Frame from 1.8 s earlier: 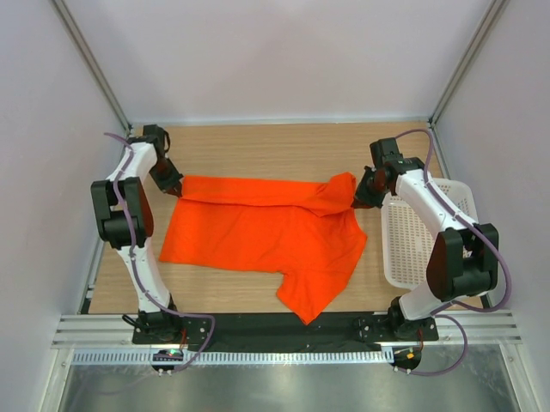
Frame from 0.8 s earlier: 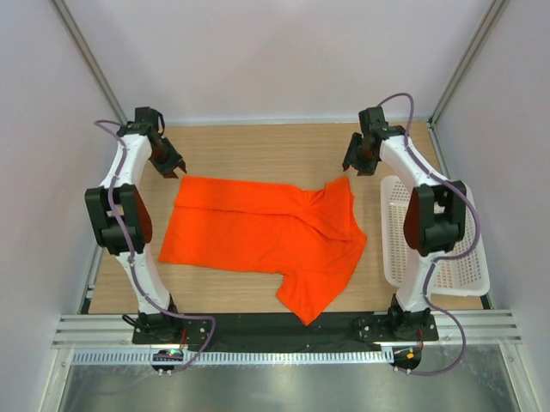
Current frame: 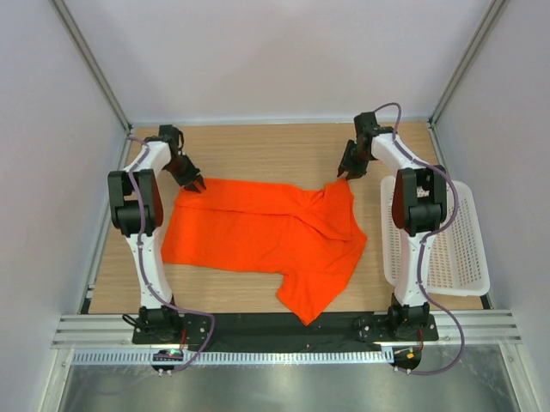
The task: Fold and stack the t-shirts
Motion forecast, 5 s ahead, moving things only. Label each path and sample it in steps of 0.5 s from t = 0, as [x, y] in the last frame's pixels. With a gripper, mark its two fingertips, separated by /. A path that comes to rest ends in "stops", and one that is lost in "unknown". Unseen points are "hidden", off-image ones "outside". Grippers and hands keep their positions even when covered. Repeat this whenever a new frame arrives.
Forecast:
orange t-shirt: [271, 235] [272, 234] [273, 230] [275, 222] [271, 221] stops
robot's left gripper: [200, 191]/[205, 188] [198, 191]/[202, 188] [198, 191]/[201, 188] [195, 189]/[198, 185] [187, 190]/[193, 182] [193, 193]/[200, 185] [198, 194]/[205, 187] [207, 191]/[215, 184] [247, 193]/[255, 188] stops
robot's right gripper: [339, 176]/[346, 179] [352, 179]/[352, 179] [359, 174]/[359, 174] [355, 159]/[356, 160] [351, 166]/[363, 168] [335, 200]/[346, 202] [338, 207]/[344, 209] [336, 204]/[336, 204] [328, 175]/[333, 180] [339, 209]/[345, 212] [340, 210]/[344, 212]

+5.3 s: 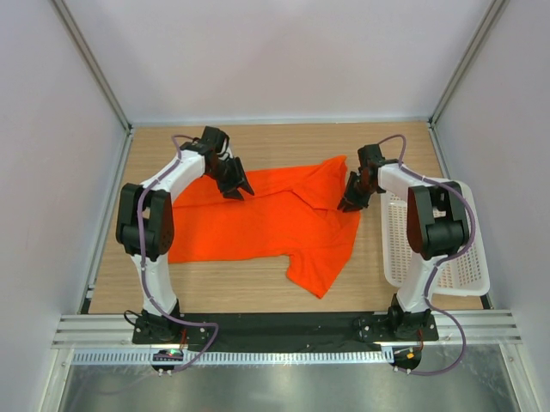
robot's left gripper: [245, 198]/[253, 194] [244, 201]/[253, 196] [243, 210]/[251, 205] [242, 211]/[251, 207] [244, 204]/[252, 200] [242, 205]/[251, 200] [240, 206]/[248, 201] [239, 208]/[248, 203] [240, 212]/[248, 207] [239, 210]/[247, 206] [218, 190]/[226, 184]
robot's right gripper: [339, 208]/[343, 210] [332, 197]/[332, 197] [328, 157]/[328, 157] [328, 145]/[334, 154] [312, 183]/[322, 190] [312, 186]/[320, 191] [312, 185]/[315, 187] [309, 188]/[309, 188] [305, 195]/[305, 195] [310, 193]/[316, 201] [329, 141]/[343, 146]

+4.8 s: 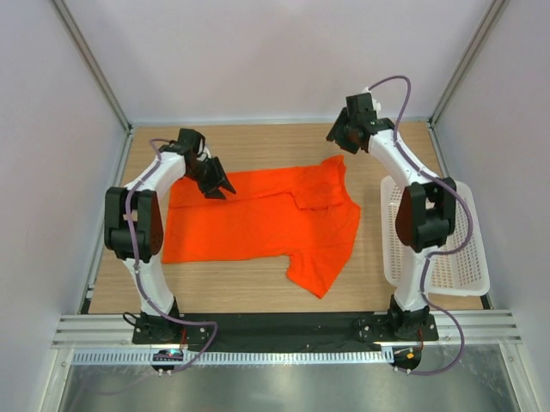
robot's left gripper: [227, 197]/[235, 192] [208, 194]/[215, 188] [260, 199]/[268, 193] [297, 218]/[305, 213] [299, 209]/[306, 204] [302, 206]/[304, 205] [302, 205]/[303, 204] [302, 204]/[304, 203] [302, 202]/[302, 202] [299, 207]/[299, 207] [287, 215]/[298, 210]
robot's right gripper: [328, 141]/[340, 148] [332, 164]/[346, 168] [334, 170]/[344, 173] [335, 187]/[342, 189] [334, 194]/[342, 197] [336, 196]/[345, 199] [336, 201]/[345, 204] [338, 203]/[341, 204] [339, 195]/[339, 195] [340, 213]/[340, 213] [340, 218]/[346, 224]

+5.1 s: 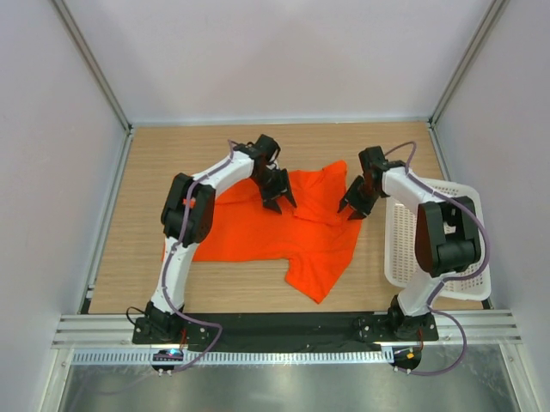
orange t-shirt: [271, 223] [270, 223] [269, 223] [269, 220] [270, 212] stops
robot's left gripper: [282, 211]/[295, 205] [208, 170]/[215, 163] [201, 190]/[206, 185] [195, 191]/[200, 185] [194, 185]/[199, 176] [177, 187]/[189, 175] [172, 257]/[184, 245] [162, 265]/[172, 250] [162, 265]/[170, 251] [167, 265]/[174, 254] [168, 259]/[169, 256]
robot's right gripper: [340, 212]/[349, 218] [335, 160]/[349, 166] [338, 164]/[350, 168] [348, 167]/[348, 167] [345, 155]/[346, 156] [354, 147]/[373, 153] [326, 230]/[339, 230] [325, 275]/[341, 277] [314, 277]/[329, 280] [319, 277]/[332, 279] [320, 276]/[330, 277]

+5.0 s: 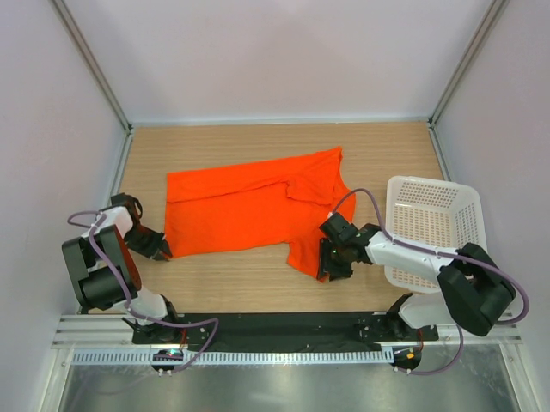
orange t-shirt: [269, 209] [268, 208] [265, 204] [263, 197] [263, 195] stops
robot's left gripper: [167, 259]/[169, 256] [168, 257]/[168, 257] [161, 243]/[161, 243] [163, 218]/[163, 218] [169, 210]/[169, 210] [171, 204]/[171, 204] [171, 201]/[171, 201] [172, 200]/[172, 200] [162, 200]/[170, 193] [180, 217]/[183, 214] [181, 219]/[184, 216]
robot's right gripper: [319, 277]/[330, 278] [332, 274]/[332, 274] [330, 240]/[330, 240] [327, 184]/[327, 184] [322, 171]/[322, 171] [324, 167]/[324, 167] [324, 166]/[324, 166] [320, 163]/[320, 163] [335, 175]/[348, 178] [344, 213]/[353, 214] [344, 216]/[349, 216]

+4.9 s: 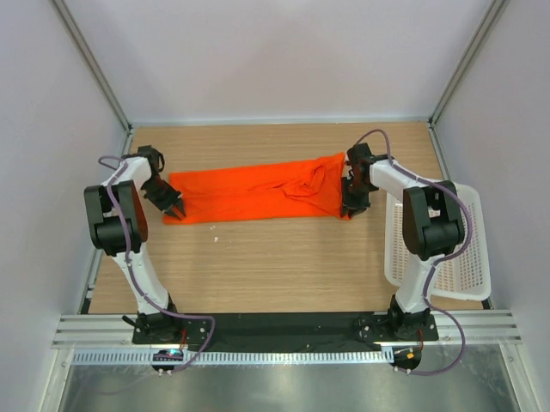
robot's left gripper: [181, 218]/[184, 215] [180, 220]/[182, 218] [178, 219]/[182, 215] [184, 207]/[192, 201] [188, 206]/[196, 201] [188, 206]/[196, 200] [190, 208]/[198, 202] [193, 210]/[201, 204] [200, 210]/[209, 205] [200, 208]/[209, 203] [233, 198]/[251, 190]
robot's right gripper: [343, 216]/[349, 216] [361, 207]/[361, 207] [361, 199]/[369, 199] [316, 180]/[326, 183] [302, 185]/[312, 188] [307, 189]/[310, 189] [296, 172]/[296, 172] [289, 167]/[301, 167] [333, 172]/[333, 172] [322, 172]/[322, 172] [314, 154]/[319, 154]

